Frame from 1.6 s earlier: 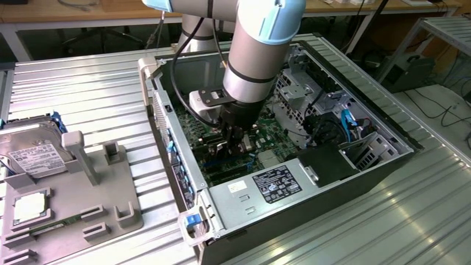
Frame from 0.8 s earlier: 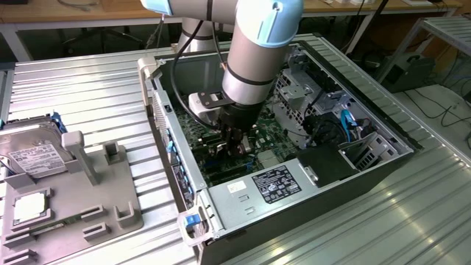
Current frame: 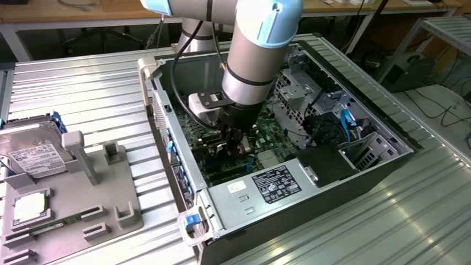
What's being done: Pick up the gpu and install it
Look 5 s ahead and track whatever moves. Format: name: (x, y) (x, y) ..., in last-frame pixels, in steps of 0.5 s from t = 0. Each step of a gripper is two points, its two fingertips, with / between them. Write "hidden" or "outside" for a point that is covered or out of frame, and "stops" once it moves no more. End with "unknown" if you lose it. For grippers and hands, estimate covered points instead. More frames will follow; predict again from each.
gripper: (223, 150)/(226, 157) (223, 147)/(227, 156) (223, 142)/(228, 151) (224, 137)/(229, 147) (225, 133)/(230, 143) (227, 135)/(229, 139) (225, 138)/(226, 139) (222, 139)/(223, 140) (214, 139)/(215, 141) (207, 142)/(208, 143) (206, 143)/(206, 145)

